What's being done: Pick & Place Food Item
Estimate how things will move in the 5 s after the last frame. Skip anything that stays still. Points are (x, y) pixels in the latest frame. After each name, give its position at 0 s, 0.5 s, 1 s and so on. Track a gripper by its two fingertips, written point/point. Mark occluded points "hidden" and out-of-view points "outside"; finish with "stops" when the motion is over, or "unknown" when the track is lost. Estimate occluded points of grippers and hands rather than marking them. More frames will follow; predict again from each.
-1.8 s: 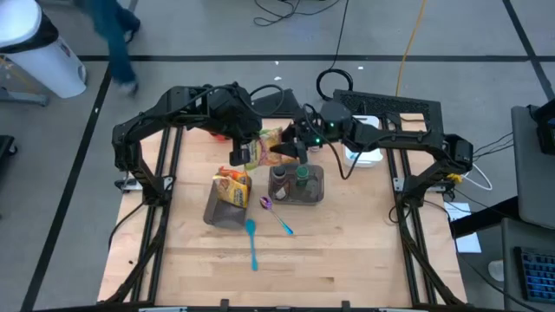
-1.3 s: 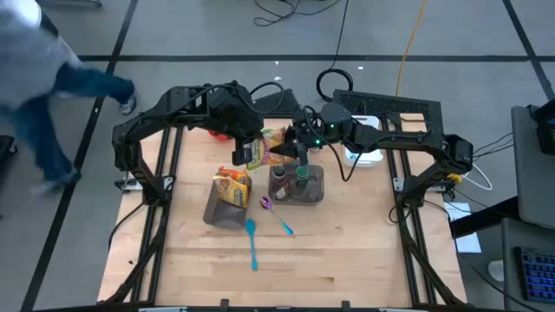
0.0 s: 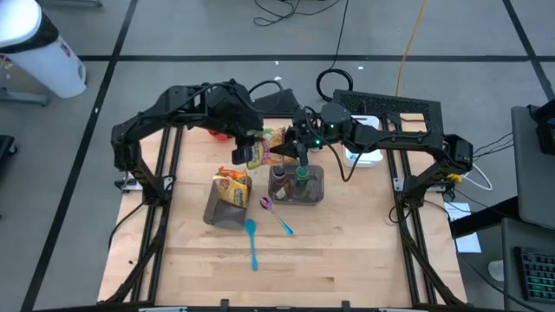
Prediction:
green ramen packet: (267, 148) (265, 153) (265, 153) (266, 153) (267, 153) (267, 153) (267, 153) (266, 152) (260, 147) (246, 138) (256, 146)
robot's left gripper: (263, 129)/(264, 140) (260, 121)/(260, 132) (261, 128)/(261, 137) (263, 136)/(263, 145) (262, 142)/(263, 150) (262, 143)/(262, 149) (262, 146)/(262, 146) (263, 145)/(263, 145) (261, 140)/(261, 140) (243, 135)/(243, 135) (251, 142)/(251, 142)
robot's right gripper: (270, 149)/(269, 144) (270, 155)/(269, 148) (270, 160)/(269, 151) (271, 159)/(270, 150) (271, 157)/(270, 148) (271, 157)/(270, 147) (272, 157)/(271, 148) (272, 158)/(271, 148) (273, 153)/(272, 139) (277, 149)/(276, 137) (278, 169)/(276, 157)

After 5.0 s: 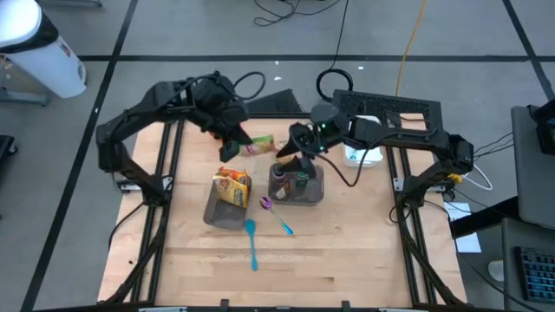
green ramen packet: (256, 146) (232, 166) (217, 191) (216, 195) (219, 197) (222, 199) (225, 200) (228, 199) stops
robot's left gripper: (251, 142)/(251, 142) (233, 161)/(233, 161) (212, 184)/(212, 184) (215, 195)/(215, 195) (222, 195)/(222, 195) (222, 193)/(222, 193) (224, 198)/(224, 198) (228, 194)/(228, 194) (228, 190)/(228, 190) stops
robot's right gripper: (278, 169)/(276, 157) (279, 176)/(278, 165) (268, 150)/(270, 143) (267, 163)/(271, 156) stops

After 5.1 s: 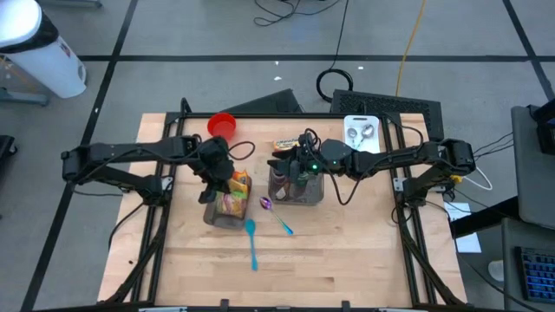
robot's left gripper: (230, 192)/(230, 193) (230, 188)/(230, 188) (229, 188)/(229, 188) (231, 185)/(230, 188) (231, 184)/(231, 188) (234, 161)/(233, 166) (234, 138)/(233, 143) (249, 158)/(245, 162) (226, 177)/(221, 182) (214, 194)/(212, 199) (226, 204)/(226, 209)
robot's right gripper: (268, 161)/(272, 155) (268, 160)/(272, 154) (268, 160)/(272, 154) (268, 160)/(272, 154) (268, 160)/(272, 154) (268, 155)/(273, 149) (270, 147)/(276, 141) (270, 146)/(275, 141) (267, 179)/(269, 169) (264, 211)/(269, 197) (266, 233)/(273, 219)

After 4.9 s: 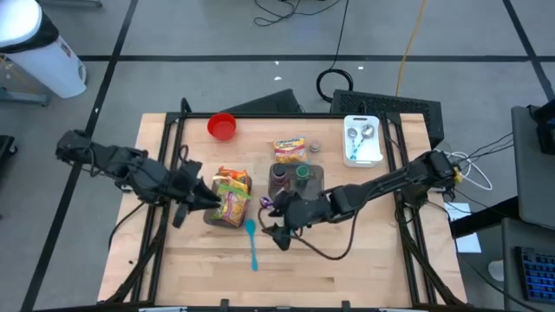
iridescent metal spoon: (276, 215) (276, 215) (276, 215) (276, 215) (276, 215) (276, 215) (276, 215) (275, 217) (273, 218) (269, 200) (293, 153)
robot's left gripper: (222, 201)/(221, 206) (248, 220)/(249, 225) (257, 222)/(257, 227) (256, 223)/(257, 228) (256, 222)/(257, 226) (257, 220)/(258, 224) (257, 220)/(258, 224) (257, 221)/(258, 225) (256, 221)/(257, 226) (256, 221)/(257, 226) (258, 200)/(258, 206)
robot's right gripper: (263, 231)/(269, 217) (275, 233)/(284, 218) (280, 233)/(289, 221) (273, 227)/(281, 214) (272, 221)/(281, 208) (274, 225)/(282, 213) (278, 226)/(281, 220) (280, 225)/(280, 225) (278, 223)/(278, 223) (279, 208)/(279, 208) (293, 162)/(293, 162)

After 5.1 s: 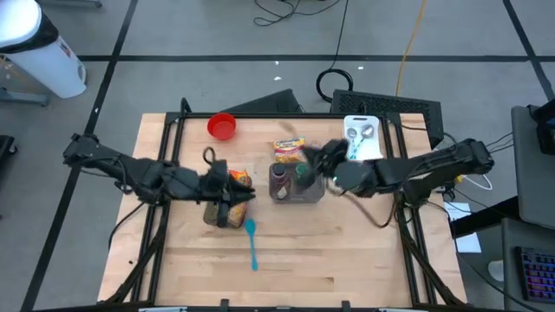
iridescent metal spoon: (299, 142) (339, 120) (354, 124) (372, 125) (372, 122) (354, 119) (335, 115) (320, 113) (307, 111) (295, 110) (294, 111)
robot's left gripper: (256, 192)/(257, 197) (240, 159)/(240, 165) (235, 158)/(236, 163) (238, 137)/(239, 142) (247, 134)/(248, 138) (248, 135)/(250, 139) (269, 133)/(270, 136) (293, 134)/(294, 137) stops
robot's right gripper: (301, 149)/(301, 149) (334, 122)/(334, 122) (351, 131)/(351, 131) (373, 129)/(373, 129) (379, 123)/(379, 123) (359, 121)/(359, 121) (334, 117)/(334, 117) (316, 114)/(316, 114) (299, 113)/(299, 113) stops

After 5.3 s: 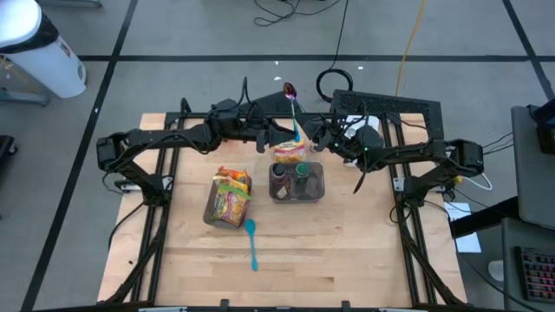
iridescent metal spoon: (293, 112) (293, 114) (293, 114) (292, 117) (293, 120) (293, 122) (295, 120) (302, 111) (337, 102) (354, 112) (358, 130)
robot's left gripper: (296, 134)/(295, 136) (295, 135)/(295, 136) (295, 136)/(295, 136) (294, 139)/(294, 139) (292, 146)/(292, 146) (292, 146)/(292, 146) (292, 143)/(291, 143) (290, 128)/(288, 130) (274, 108)/(269, 111) (273, 107)/(267, 110) (273, 112)/(267, 115)
robot's right gripper: (295, 115)/(295, 115) (294, 116)/(294, 116) (294, 116)/(294, 116) (294, 118)/(294, 115) (291, 121)/(289, 118) (285, 122)/(284, 121) (285, 120)/(285, 120) (290, 112)/(290, 112) (329, 96)/(329, 96) (352, 113)/(352, 113) (354, 130)/(354, 130)

